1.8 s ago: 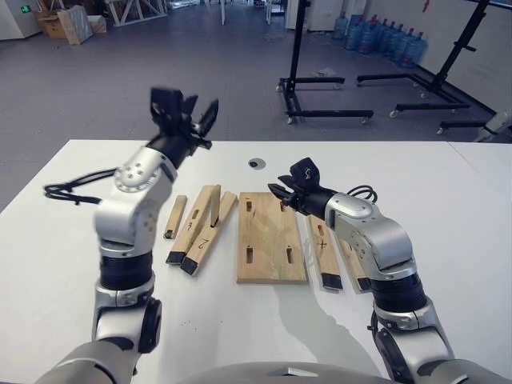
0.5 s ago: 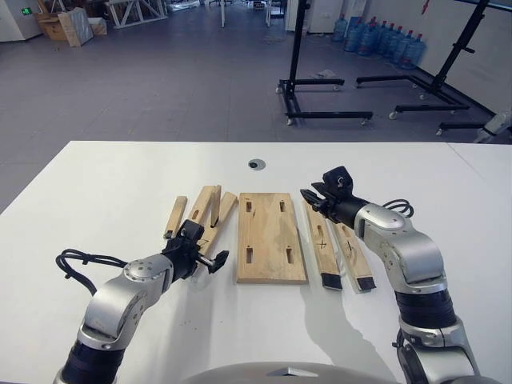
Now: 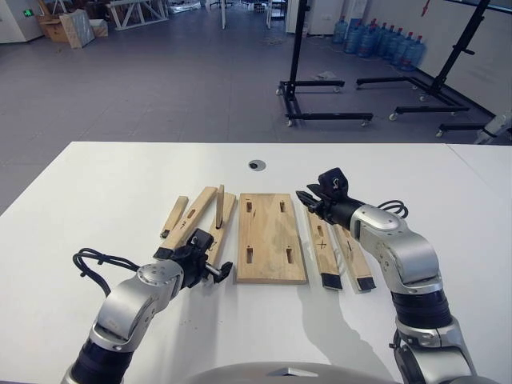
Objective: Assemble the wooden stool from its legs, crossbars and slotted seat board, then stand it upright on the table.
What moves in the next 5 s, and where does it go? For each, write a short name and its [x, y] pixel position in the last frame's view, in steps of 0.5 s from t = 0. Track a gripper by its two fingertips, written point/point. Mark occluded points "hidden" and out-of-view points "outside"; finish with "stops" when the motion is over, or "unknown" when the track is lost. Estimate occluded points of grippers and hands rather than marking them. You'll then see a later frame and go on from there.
wooden leg 2 with crossbar: [218, 229] [207, 223] [210, 146] [247, 141] [285, 135] [292, 138] [293, 143] [298, 144] [320, 145] [326, 151] [318, 164]
left gripper: [192, 250]/[232, 262] [185, 241]/[211, 248] [200, 170]/[219, 173] [232, 176]/[249, 181] [263, 181]/[279, 190] [269, 184]/[285, 194] [270, 186]/[286, 196] [273, 185]/[287, 195] [235, 171]/[253, 172] [221, 172]/[242, 170] [222, 177]/[244, 176]
right gripper: [296, 191]/[306, 186] [294, 190]/[305, 183] [310, 175]/[322, 170] [316, 134]/[312, 140] [321, 93]/[302, 110] [314, 82]/[293, 101] [308, 94]/[297, 102] [313, 98]/[305, 105] [323, 116]/[327, 113] [324, 134]/[331, 124] [309, 161]/[314, 143]

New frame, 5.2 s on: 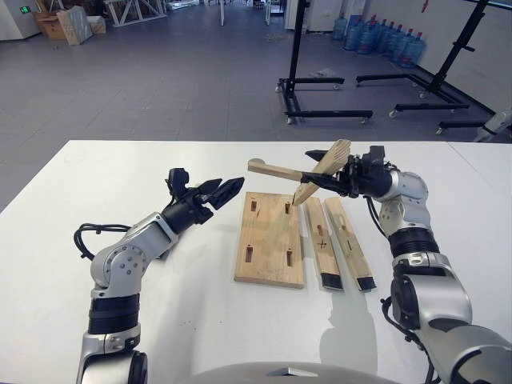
slotted wooden seat board: [270, 239] [270, 239] [270, 239] [270, 239] [270, 239] [268, 241] [261, 243] [254, 243] stops
wooden leg 2 with crossbar: [314, 170] [309, 173] [305, 175] [304, 176] [305, 177] [304, 182] [302, 178] [294, 177] [296, 177] stops
left gripper: [222, 178]/[244, 178] [224, 178]/[245, 178] [225, 178]/[247, 178] [226, 178]/[248, 178] [226, 178]/[249, 178] [228, 178]/[249, 178] [230, 182]/[252, 181] [232, 183]/[255, 181] [231, 178]/[253, 177] [221, 159]/[244, 158] [171, 144]/[198, 136]
right gripper: [301, 174]/[305, 153] [299, 174]/[302, 154] [296, 174]/[300, 156] [296, 176]/[299, 157] [297, 177]/[300, 158] [296, 181]/[297, 162] [295, 169]/[299, 157] [286, 168]/[290, 160] [291, 181]/[296, 170] [316, 205]/[324, 187] [334, 223]/[355, 210]

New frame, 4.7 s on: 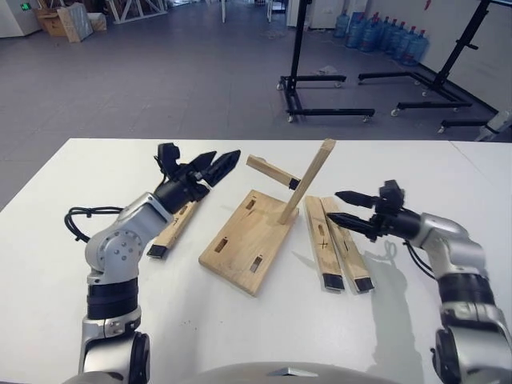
wooden leg marked 1: [346, 243] [346, 243] [346, 243] [346, 243] [351, 242] [368, 152] [263, 101] [224, 108] [223, 115] [223, 123] [206, 132]
left gripper: [217, 151]/[240, 150] [140, 139]/[171, 126] [96, 132]/[129, 111] [98, 132]/[131, 112] [99, 137]/[131, 117] [132, 116]/[156, 105] [204, 86]/[198, 66] [222, 103]/[219, 72] [232, 97]/[226, 75] [236, 94]/[229, 80] [216, 104]/[217, 99]
right gripper: [326, 214]/[335, 194] [338, 229]/[368, 220] [343, 243]/[385, 239] [337, 256]/[376, 247] [346, 254]/[368, 247] [365, 175]/[388, 170] [279, 147]/[295, 134] [247, 157]/[263, 143] [243, 162]/[259, 147] [248, 173]/[259, 156] [272, 215]/[277, 181]

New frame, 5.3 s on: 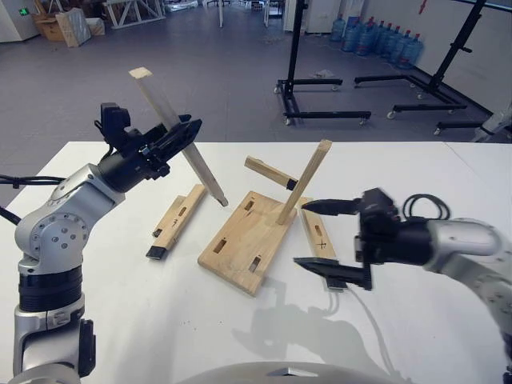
slotted wooden seat board: [250, 242] [250, 242] [258, 242] [286, 245] stops
wooden leg 2 with crossbar: [298, 179] [298, 179] [299, 177] [302, 169] stops
wooden leg marked 1: [179, 137] [174, 127] [174, 125] [178, 133] [187, 146] [205, 154] [220, 163] [230, 174] stops
left gripper: [191, 115]/[202, 120] [184, 105]/[196, 109] [183, 104]/[195, 106] [186, 112]/[198, 116] [195, 126]/[206, 128] [207, 134]/[217, 134] [221, 142]/[229, 142] [236, 154]/[242, 158] [239, 155]/[245, 161] [243, 161]/[248, 169] [243, 159]/[247, 167]
right gripper: [294, 259]/[301, 206] [246, 265]/[251, 218] [242, 271]/[239, 226] [296, 276]/[283, 231] [295, 254]/[289, 207] [295, 242]/[299, 199] [294, 233]/[306, 193] [286, 235]/[298, 195] [283, 237]/[296, 196] [280, 240]/[291, 199] [276, 241]/[287, 201]

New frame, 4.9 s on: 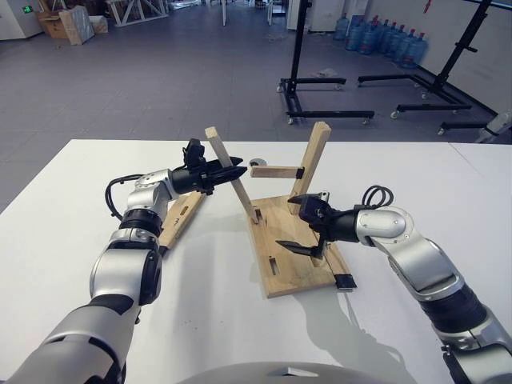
slotted wooden seat board: [286, 245] [286, 245] [286, 245] [286, 245] [287, 245] [287, 246] [287, 247] [286, 248] [288, 255] [289, 257] [290, 262]
wooden leg 2 with crossbar: [300, 168] [300, 168] [300, 168] [300, 168] [300, 168] [299, 169] [298, 170] [297, 170] [303, 174] [306, 176] [311, 181]
wooden leg marked 1: [232, 175] [233, 170] [236, 172] [236, 176] [233, 176] [231, 177] [233, 177] [235, 177] [242, 180] [244, 181] [250, 186]
left gripper: [243, 160]/[247, 168] [243, 154]/[248, 162] [246, 156]/[251, 165] [246, 160]/[251, 169] [244, 162]/[248, 171] [241, 164]/[245, 173] [243, 165]/[247, 174] [246, 166]/[250, 175] [254, 170]/[257, 181] [256, 170]/[259, 181] [261, 176]/[266, 190]
right gripper: [276, 241]/[287, 201] [274, 243]/[285, 203] [273, 244]/[284, 203] [272, 244]/[283, 204] [271, 245]/[282, 204] [270, 246]/[281, 205] [269, 246]/[280, 206] [268, 246]/[279, 206] [263, 248]/[275, 206] stops

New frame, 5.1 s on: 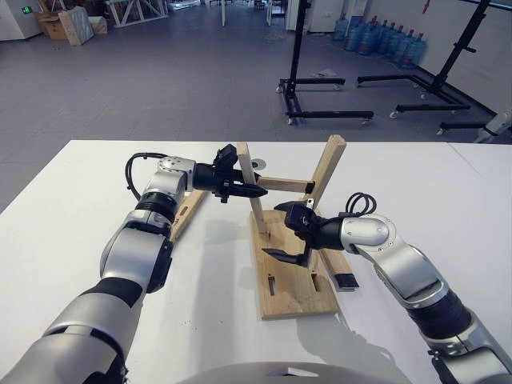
slotted wooden seat board: [290, 263] [286, 264] [286, 264] [286, 264] [286, 265] [291, 259] [296, 251] [297, 246] stops
wooden leg 2 with crossbar: [312, 182] [309, 184] [309, 184] [309, 185] [309, 187] [311, 182] [314, 175] [316, 172] stops
wooden leg marked 1: [251, 187] [247, 188] [247, 188] [247, 188] [247, 189] [251, 187] [256, 183] [259, 181] stops
left gripper: [262, 177]/[268, 192] [258, 178]/[264, 194] [258, 178]/[264, 194] [259, 179]/[264, 194] [261, 182]/[264, 194] [265, 179]/[268, 191] [269, 174]/[273, 186] [271, 172]/[276, 184] [241, 172]/[253, 184] [203, 173]/[224, 183] [165, 174]/[194, 182]
right gripper: [262, 249]/[274, 208] [262, 137]/[290, 80] [266, 156]/[287, 106] [268, 170]/[285, 126] [267, 177]/[282, 136] [269, 177]/[286, 137] [272, 174]/[292, 133] [281, 151]/[298, 104] [285, 147]/[301, 99] [286, 148]/[303, 102] [288, 149]/[305, 104]

